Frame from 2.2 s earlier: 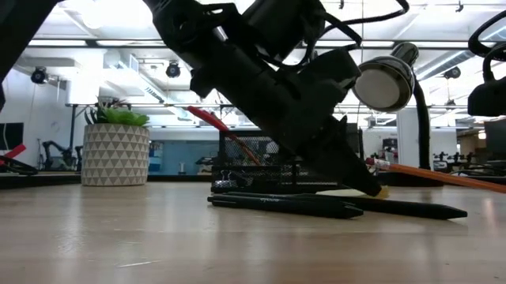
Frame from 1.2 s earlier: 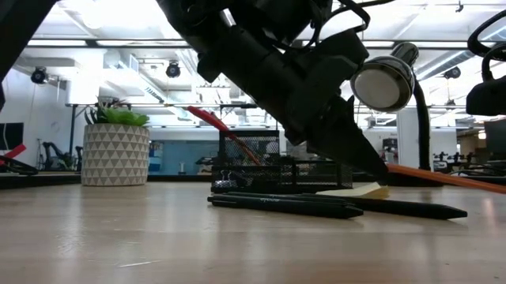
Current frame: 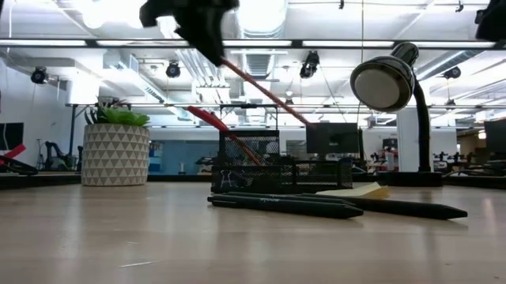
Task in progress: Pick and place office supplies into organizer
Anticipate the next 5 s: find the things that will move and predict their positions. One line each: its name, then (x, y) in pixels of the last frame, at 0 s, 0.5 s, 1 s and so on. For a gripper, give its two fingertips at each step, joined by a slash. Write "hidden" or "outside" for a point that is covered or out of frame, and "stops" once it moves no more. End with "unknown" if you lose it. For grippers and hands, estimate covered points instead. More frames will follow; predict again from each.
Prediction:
orange pencil: (265, 92) (255, 108) (246, 124) (238, 137) stops
robot's left gripper: (225, 64)/(225, 64) (187, 57)/(186, 58) (207, 92)/(206, 93) (220, 76)/(213, 82) (202, 7)/(199, 4) (194, 3)/outside (169, 55)/(158, 45) (178, 56)/(170, 45) (161, 47)/(152, 30) outside outside
robot's right gripper: outside outside outside outside outside outside outside (463, 200)/(471, 200) (349, 169)/(366, 171) (332, 190)/(346, 189) (327, 199)/(339, 197)

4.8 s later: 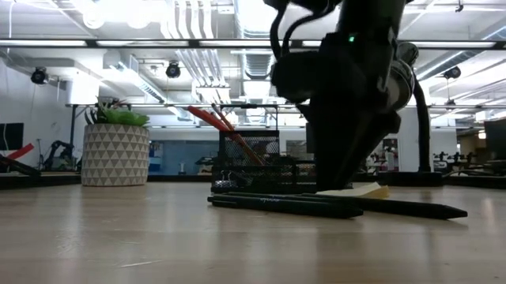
black pen: (385, 207) (385, 207) (385, 207) (385, 200) (282, 190) (277, 192) (278, 192) (281, 192) (277, 189) (249, 84) (250, 99)
yellow sticky note pad: (353, 192) (353, 192) (353, 192) (353, 192) (353, 192) (353, 192) (354, 193) (360, 193) (384, 193) stops
robot's left gripper: outside outside outside outside outside (164, 3)/outside outside outside outside (152, 4)/outside (152, 18)/(151, 3)
robot's right gripper: (323, 191)/(336, 191) (320, 207)/(334, 206) (332, 218)/(338, 215) (335, 214)/(336, 213) (265, 91)/(265, 91) (270, 119)/(272, 120) (273, 196)/(292, 197) (281, 199)/(286, 198) (263, 187)/(264, 187) (233, 76)/(234, 76) (229, 61)/(229, 61)

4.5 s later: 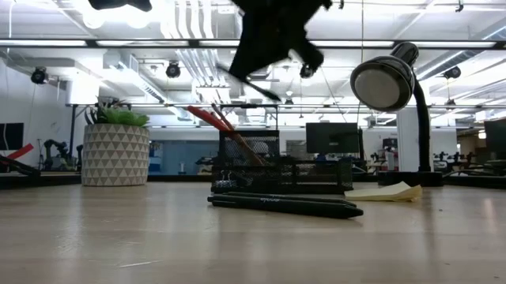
black pen: (249, 84) (250, 99) (252, 114) (259, 128) (256, 146) stops
black pen: (287, 200) (287, 200) (287, 200) (287, 200) (287, 200) (287, 200) (287, 200) (268, 202) (268, 202) (268, 202) (274, 201)
black pen: (285, 206) (285, 206) (285, 206) (285, 206) (285, 206) (285, 206) (285, 206) (280, 207) (280, 207) (279, 207) (269, 212)
robot's left gripper: (152, 4)/outside (152, 18)/(151, 3) (162, 28)/(163, 21) (169, 32)/(171, 26) (169, 33)/(172, 27) (175, 30)/(178, 23) (175, 32)/(178, 25) (174, 48)/(176, 42) (169, 59)/(171, 54) stops
robot's right gripper: (233, 76)/(234, 76) (229, 61)/(229, 61) (243, 100)/(243, 101) (252, 120)/(255, 121) (244, 118)/(247, 119) (253, 100)/(256, 103) (293, 164)/(296, 167) (270, 205)/(279, 201) (249, 166)/(261, 166) (253, 205)/(263, 203) (267, 211)/(271, 209)

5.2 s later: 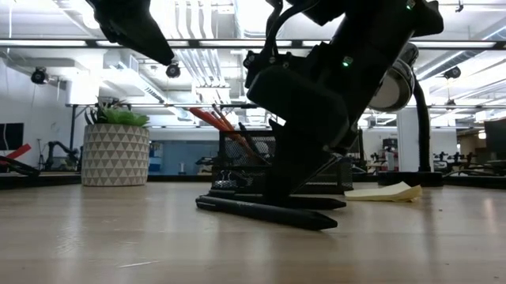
black pen: (276, 200) (265, 165) (255, 129) (244, 109) (238, 108) (238, 107) (238, 104) (237, 99) stops
robot's left gripper: (171, 59)/(173, 54) (171, 59)/(173, 54) (169, 51)/(172, 45) (171, 49)/(173, 43) (174, 60)/(177, 56) (180, 38)/(184, 29) (197, 61)/(199, 52) (204, 77)/(205, 67) (210, 84)/(208, 75) (214, 82)/(212, 72) (214, 80)/(213, 75)
robot's right gripper: (269, 211)/(271, 210) (244, 181)/(246, 181) (241, 114)/(242, 114) (242, 109)/(244, 109) (239, 119)/(240, 119) (239, 115)/(240, 115) (233, 99)/(234, 99) stops

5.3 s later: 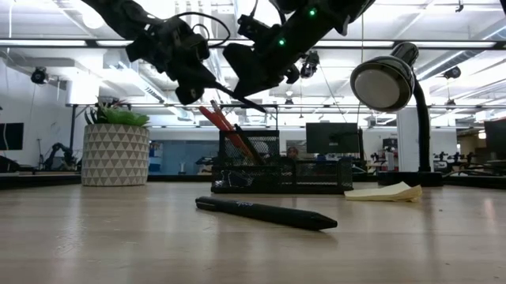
black pen: (239, 97) (241, 103) (246, 113) (251, 123) (254, 134) (252, 148) (251, 153) (251, 153) (251, 153) hidden hidden
robot's left gripper: (213, 81)/(213, 79) (214, 84)/(214, 82) (212, 80)/(211, 80) (221, 93)/(219, 93) (236, 114)/(235, 114) (253, 111)/(250, 111) (254, 99)/(247, 99) (242, 51)/(239, 41) (186, 71)/(169, 51) (179, 96)/(159, 93) (140, 80)/(103, 72)
robot's right gripper: (235, 97)/(238, 97) (272, 126)/(281, 123) (331, 108)/(344, 105) (335, 108)/(347, 105) (342, 115)/(353, 111) (354, 123)/(364, 119) (358, 119)/(368, 116) (335, 129)/(341, 131) (317, 118)/(319, 133) (292, 134)/(305, 143) (258, 208)/(283, 201)

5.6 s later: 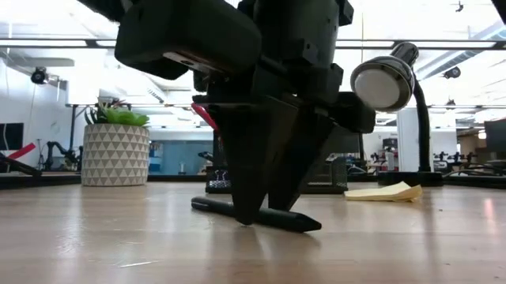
black pen: (256, 215) (232, 189) (208, 163) (195, 123) (224, 46) (236, 70) (233, 95) (247, 118) (248, 132) (249, 143) (249, 150)
robot's left gripper: (124, 13)/outside outside outside outside outside outside outside (185, 4)/outside (192, 17)/(194, 1) (192, 8)/outside outside
robot's right gripper: (239, 229)/(266, 225) (235, 224)/(255, 221) (236, 215)/(238, 215) (175, 113)/(177, 113) (230, 37)/(231, 37) (223, 69)/(223, 69) (230, 88)/(231, 89) (242, 112)/(243, 112) (238, 120)/(239, 120) (238, 128)/(248, 129) (259, 96)/(271, 100)

